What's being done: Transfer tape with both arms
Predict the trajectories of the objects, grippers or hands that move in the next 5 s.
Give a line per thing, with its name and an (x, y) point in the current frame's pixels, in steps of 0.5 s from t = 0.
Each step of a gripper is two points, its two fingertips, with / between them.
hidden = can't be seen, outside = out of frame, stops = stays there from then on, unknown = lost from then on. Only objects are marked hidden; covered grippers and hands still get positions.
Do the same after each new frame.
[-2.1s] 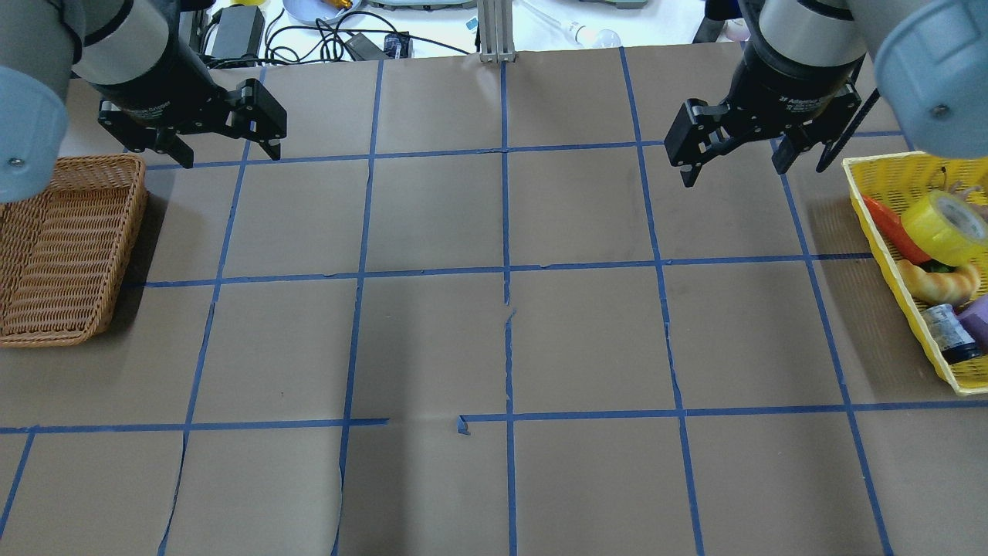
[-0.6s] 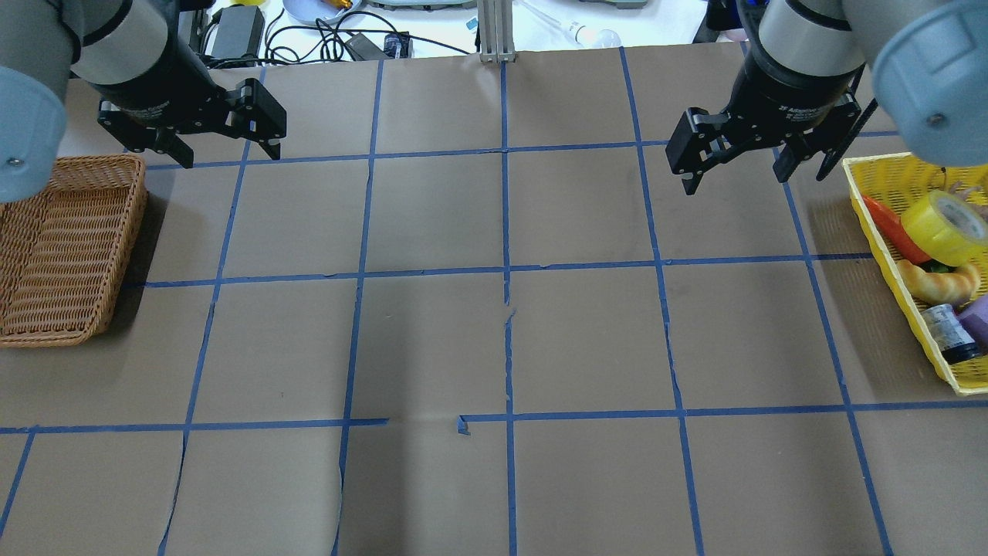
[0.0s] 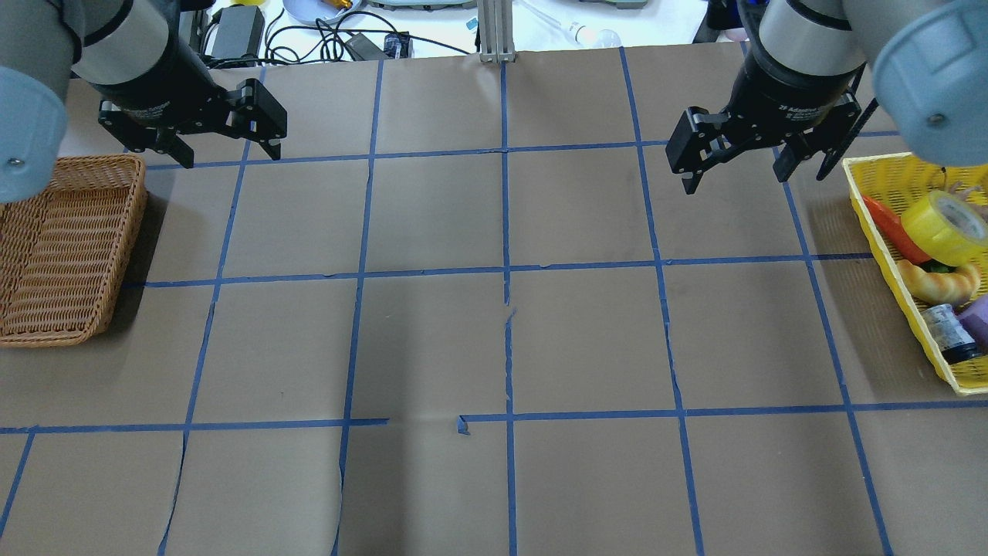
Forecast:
robot's right gripper: (691, 186)/(776, 175) (691, 187)/(776, 176) (694, 187)/(779, 175) (698, 187)/(783, 175) (695, 186)/(780, 174) (693, 186)/(778, 174) (695, 186)/(780, 174) (696, 185)/(781, 173) (783, 150)/(866, 136) (927, 153)/outside (930, 173)/outside

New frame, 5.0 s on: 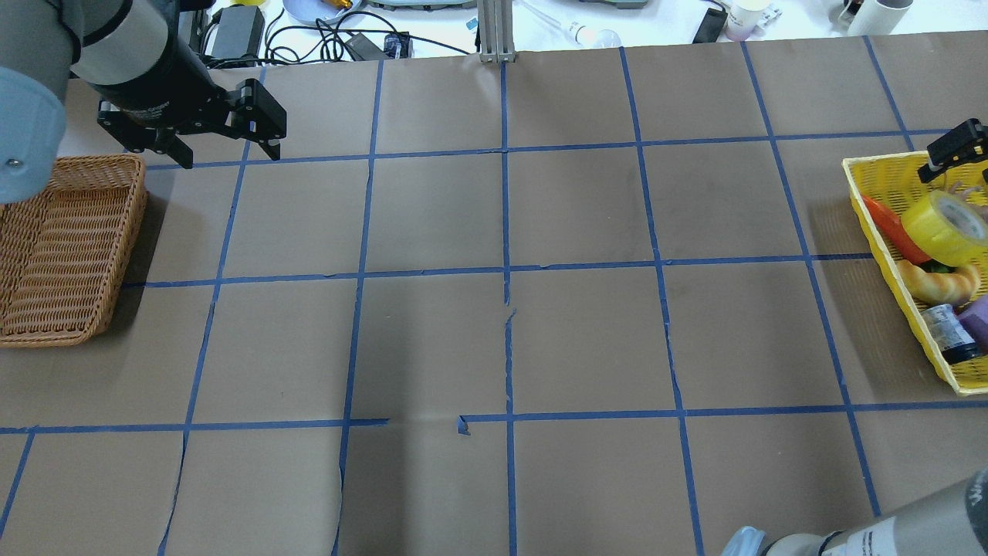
yellow tape roll: (945, 227) (945, 227) (946, 228) (928, 224) (843, 206) (758, 187) (664, 204) (567, 234) (514, 252) (503, 257) (500, 258)
robot's right gripper: (931, 172)/outside (909, 197)/(962, 202) (901, 214)/(945, 218) (931, 214)/(945, 215) (941, 183)/(957, 184) (751, 162)/(766, 165) (577, 195)/(589, 199) (504, 222)/(515, 227) (488, 235)/(499, 239) (473, 236)/(494, 244) (506, 192)/(561, 207)

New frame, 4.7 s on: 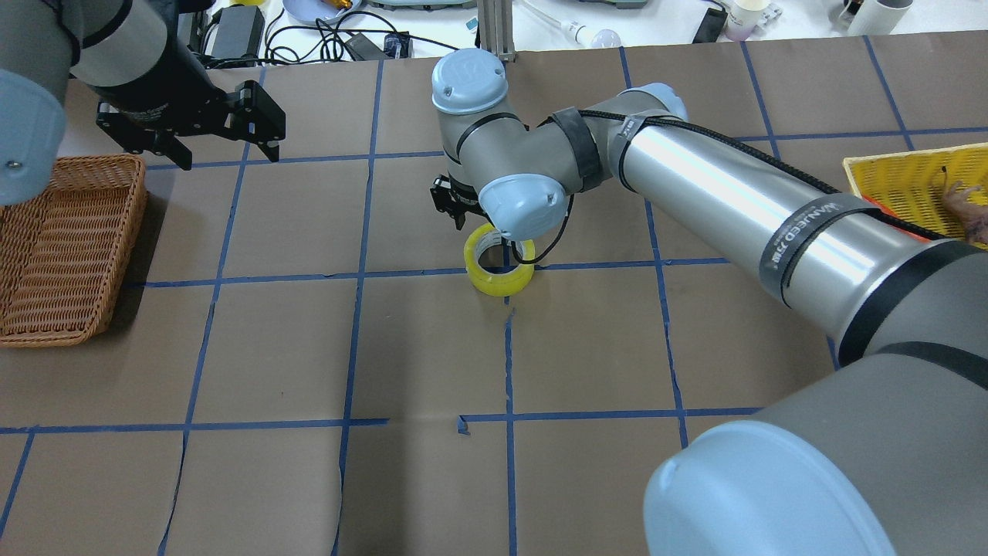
yellow tape roll: (500, 258) (500, 258) (500, 258) (500, 258) (500, 258) (503, 251) (490, 231) (394, 161) (189, 152) (73, 199) (62, 228)
robot's left gripper: (193, 163)/(273, 154) (212, 154)/(289, 146) (323, 172)/(391, 167) (417, 202)/(469, 201) (446, 233)/(494, 232) (462, 253)/(493, 252) (468, 237)/(481, 236) (361, 161)/(374, 160) (143, 147)/(156, 148) (24, 192)/(36, 195) (32, 219)/(42, 222)
robot's right gripper: (469, 225)/(509, 239) (561, 165)/(621, 178) (671, 164)/(746, 169) (693, 185)/(775, 189) (689, 196)/(771, 200) (684, 212)/(766, 215) (685, 214)/(767, 215) (687, 212)/(770, 211) (690, 206)/(774, 206) (691, 208)/(774, 207) (693, 215)/(777, 214)

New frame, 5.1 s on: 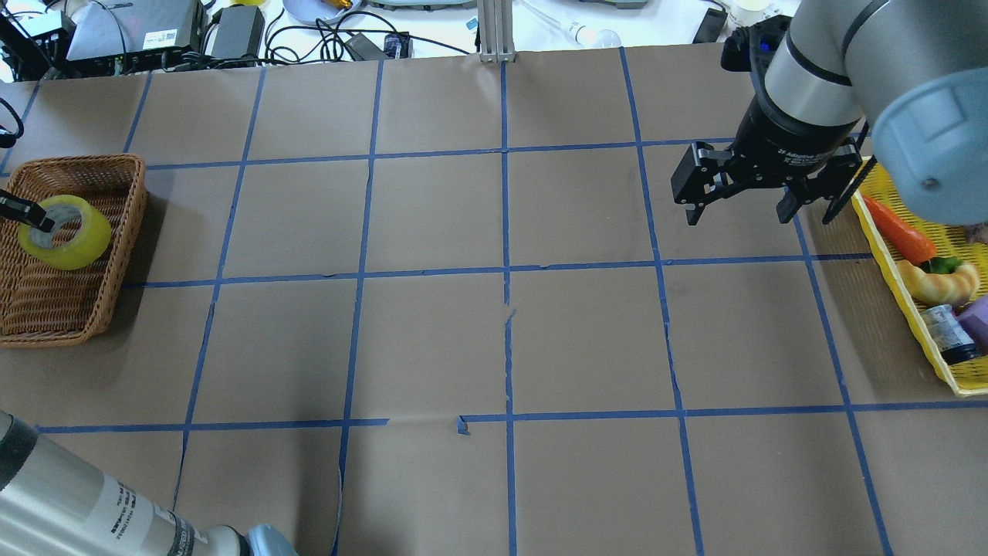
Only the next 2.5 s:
robot's left gripper: (34, 221)/(45, 224) (29, 211)/(63, 217) (99, 155)/(153, 155) (213, 120)/(281, 120) (216, 161)/(296, 156) (205, 174)/(286, 166)

